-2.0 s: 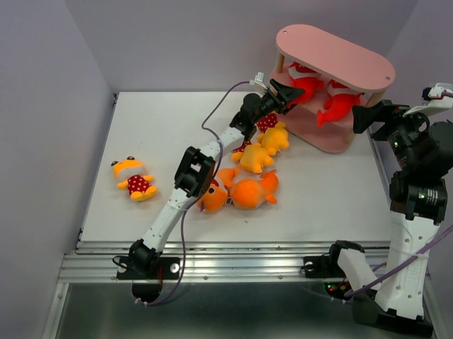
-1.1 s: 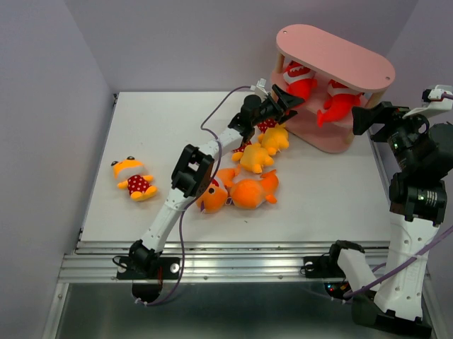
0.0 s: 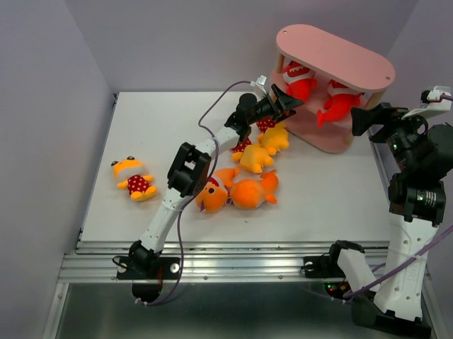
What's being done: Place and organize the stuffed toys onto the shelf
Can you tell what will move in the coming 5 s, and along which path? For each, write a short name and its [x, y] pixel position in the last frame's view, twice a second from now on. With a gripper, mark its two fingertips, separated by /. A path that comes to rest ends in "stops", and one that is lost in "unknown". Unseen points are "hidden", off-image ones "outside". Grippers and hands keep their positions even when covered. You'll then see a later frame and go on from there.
red shark plush: [299, 81] [304, 83] [308, 85] [311, 86] [311, 86] [311, 86] [311, 86] [311, 86] [311, 86] [311, 86] [308, 84]
robot's left gripper: [294, 111]/[301, 101] [289, 112]/[296, 103] [289, 112]/[294, 105] [293, 99]/[294, 97] [293, 102]/[294, 100] [293, 97]/[294, 95] [283, 116]/[286, 109] [278, 102]/[282, 98] [296, 84]/[300, 82] [300, 94]/[304, 90] [297, 93]/[300, 88]

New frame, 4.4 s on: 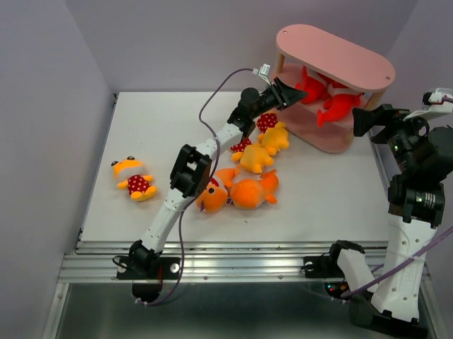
red shark plush: [311, 86] [310, 84] [301, 82] stops
yellow frog plush in polka-dot outfit: [251, 153] [251, 153] [251, 153] [251, 153] [251, 153] [251, 153] [251, 153] [251, 153] [251, 153] [249, 142] [251, 133]
robot's left gripper: [301, 94]/[305, 91] [298, 92]/[301, 87] [293, 93]/[296, 87] [293, 97]/[295, 90] [284, 93]/[290, 86] [215, 112]/[236, 117] [189, 150]/[209, 157] [179, 162]/[199, 165] [180, 173]/[199, 175] [188, 178]/[204, 179] [195, 166]/[212, 170]
robot's right gripper: [358, 106]/[388, 109] [358, 108]/[388, 110] [358, 109]/[388, 110] [357, 109]/[387, 111] [350, 114]/[379, 112] [321, 147]/[340, 136] [283, 182]/[291, 165] [265, 175]/[274, 155] [249, 160]/[263, 147] [253, 163]/[255, 161] [257, 142]/[258, 140]

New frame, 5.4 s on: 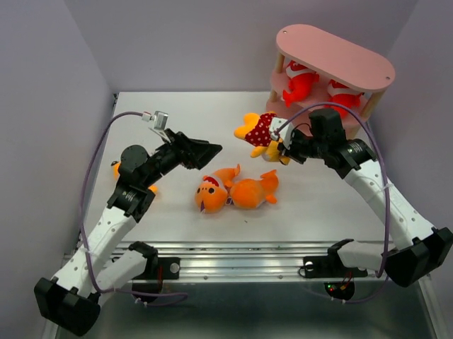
yellow frog plush in polka-dot outfit: [265, 137] [270, 145] [270, 149] [268, 151] [265, 152] [256, 150] [251, 147] [264, 145] [277, 143] [288, 148] [293, 155]
robot's left gripper: [209, 142]/[221, 145] [243, 139]/[254, 137] [240, 146]/[255, 145] [249, 147]/[258, 148] [255, 154]/[255, 154] [236, 156]/[237, 157] [236, 160]/[237, 162] [263, 162]/[262, 163] [273, 164]/[273, 165] [258, 159]/[278, 186] [253, 187]/[263, 210]
robot's right gripper: [278, 151]/[279, 148] [283, 155]/[284, 152] [284, 159]/[285, 155] [280, 160]/[281, 157] [278, 166]/[279, 154] [285, 160]/[299, 135] [291, 123]/[302, 121] [286, 124]/[287, 131] [286, 129]/[286, 130] [301, 129]/[301, 129] [303, 140]/[304, 139]

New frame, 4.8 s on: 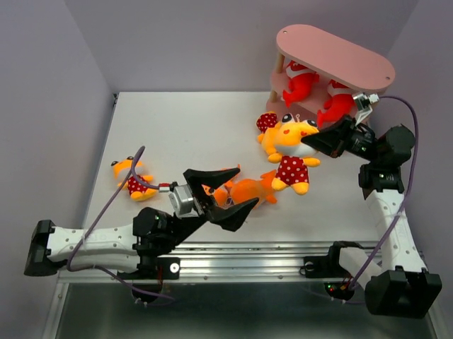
yellow frog plush in polka-dot outfit: [294, 153] [293, 159] [292, 165] [292, 170] [292, 169] [291, 170] [290, 167] [301, 161] [324, 160] [328, 163] [324, 147]
robot's left gripper: [242, 171]/[260, 200] [272, 206]/[279, 215] [274, 212]/[281, 216] [277, 195]/[281, 202] [276, 192]/[280, 198] [277, 195]/[279, 196] [275, 189]/[276, 190] [292, 179]/[294, 180] [311, 176]/[313, 176] [313, 178]/[316, 177] [314, 162]/[317, 160]
robot's right gripper: [303, 136]/[303, 136] [304, 150]/[304, 149] [302, 154]/[303, 154] [301, 156]/[301, 156] [303, 155]/[303, 155] [303, 158]/[303, 157] [302, 156]/[309, 148] [324, 126]/[350, 115] [340, 112]/[371, 104] [344, 110]/[375, 104] [351, 108]/[383, 101]

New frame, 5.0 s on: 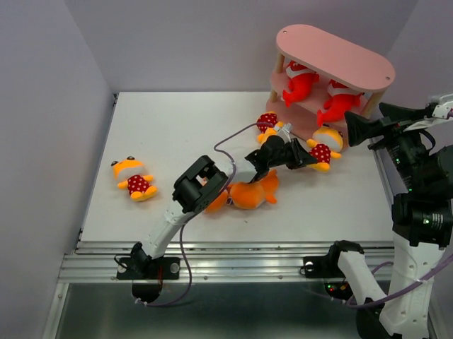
yellow frog plush in polka-dot outfit: [324, 147] [329, 139] [326, 131] [322, 127] [321, 126] [320, 125] [318, 124] [313, 123] [309, 125] stops
yellow frog plush in polka-dot outfit: [272, 133] [272, 133] [269, 131] [266, 130] [264, 130] [262, 129] [260, 128] [257, 127] stops
robot's left gripper: [314, 162]/[317, 160] [319, 152]/[322, 150] [315, 145]/[318, 143] [313, 141]/[316, 139] [312, 139]/[315, 136] [308, 138]/[313, 133] [305, 143]/[314, 134] [304, 142]/[315, 133] [296, 147]/[309, 139] [291, 150]/[305, 144] [269, 157]/[285, 159]
robot's right gripper: [351, 108]/[383, 101] [353, 108]/[386, 101] [355, 109]/[388, 103] [353, 110]/[385, 104] [353, 110]/[385, 105] [354, 111]/[386, 106] [354, 112]/[386, 107] [355, 113]/[387, 108] [354, 113]/[386, 108] [351, 118]/[382, 111] [337, 130]/[366, 118]

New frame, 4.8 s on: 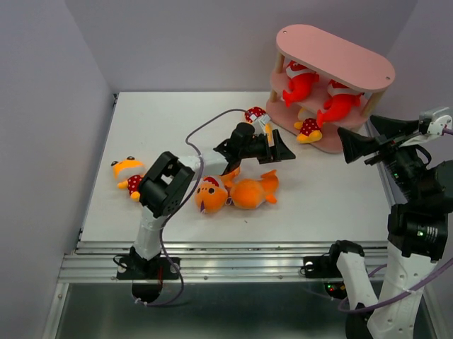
yellow frog plush in polka-dot outfit: [256, 126] [256, 126] [257, 126] [258, 126] [259, 128] [262, 127] [269, 151] [273, 164] [274, 166] [274, 167] [271, 162]
robot's left gripper: [280, 159]/[294, 157] [248, 144]/[267, 151] [230, 135]/[250, 136] [241, 138]/[258, 136] [253, 137]/[253, 137] [252, 136]/[252, 136] [252, 162]/[252, 162] [263, 169]/[263, 169] [272, 169]/[272, 169] [269, 166]/[275, 158] [236, 137]/[247, 154]
robot's right gripper: [343, 124]/[374, 114] [326, 140]/[350, 128] [316, 158]/[337, 147] [314, 161]/[335, 151] [315, 162]/[336, 151] [310, 191]/[322, 165] [305, 178]/[312, 150] [285, 186]/[287, 156] [278, 179]/[281, 160] [279, 171]/[280, 170] [284, 158]/[285, 157]

